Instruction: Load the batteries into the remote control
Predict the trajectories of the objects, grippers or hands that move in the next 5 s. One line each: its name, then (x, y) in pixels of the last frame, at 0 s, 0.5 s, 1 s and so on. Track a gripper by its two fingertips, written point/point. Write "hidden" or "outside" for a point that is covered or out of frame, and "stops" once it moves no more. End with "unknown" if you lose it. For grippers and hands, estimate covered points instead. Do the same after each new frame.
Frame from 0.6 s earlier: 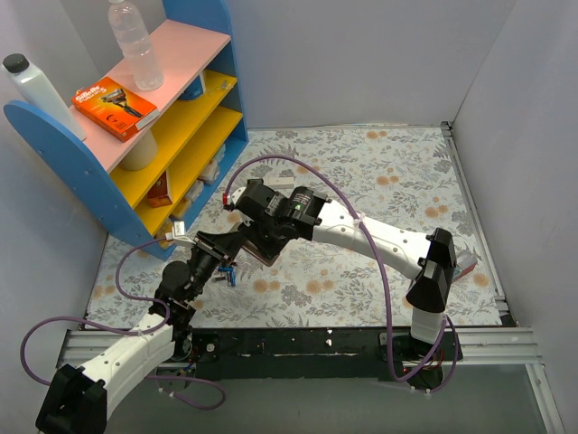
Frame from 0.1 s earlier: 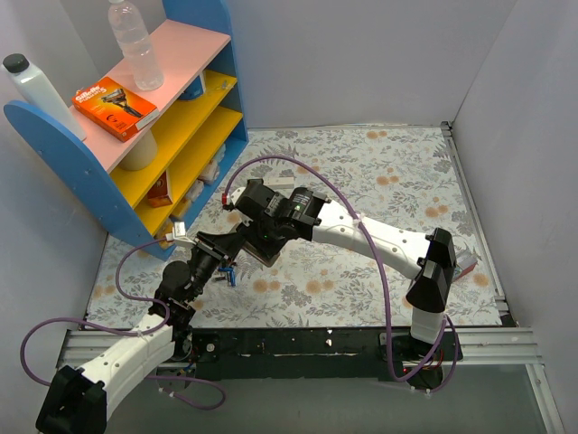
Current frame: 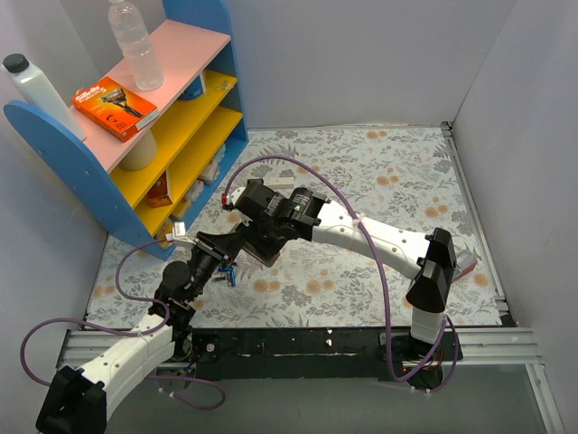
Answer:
white remote control with grey back: (256, 244) (255, 245) (255, 245) (256, 246) (257, 245) (257, 246) (262, 245) (290, 242) (326, 248) hidden hidden
robot's left gripper: (247, 234)/(248, 231) (247, 234)/(248, 231) (247, 233)/(247, 231) (248, 232)/(248, 230) (248, 232)/(248, 230) (249, 230)/(248, 229) (253, 232)/(252, 232) (238, 240)/(248, 231) (188, 230)/(209, 217) (165, 238)/(189, 224) (145, 241)/(168, 227)
robot's right gripper: (261, 254)/(268, 246) (254, 256)/(270, 238) (268, 248)/(285, 232) (266, 252)/(277, 241) (269, 252)/(272, 249) (264, 254)/(268, 246) (263, 253)/(265, 251) (298, 246)/(302, 242) (327, 252)/(332, 248) (302, 269)/(314, 258) (305, 233)/(328, 221)

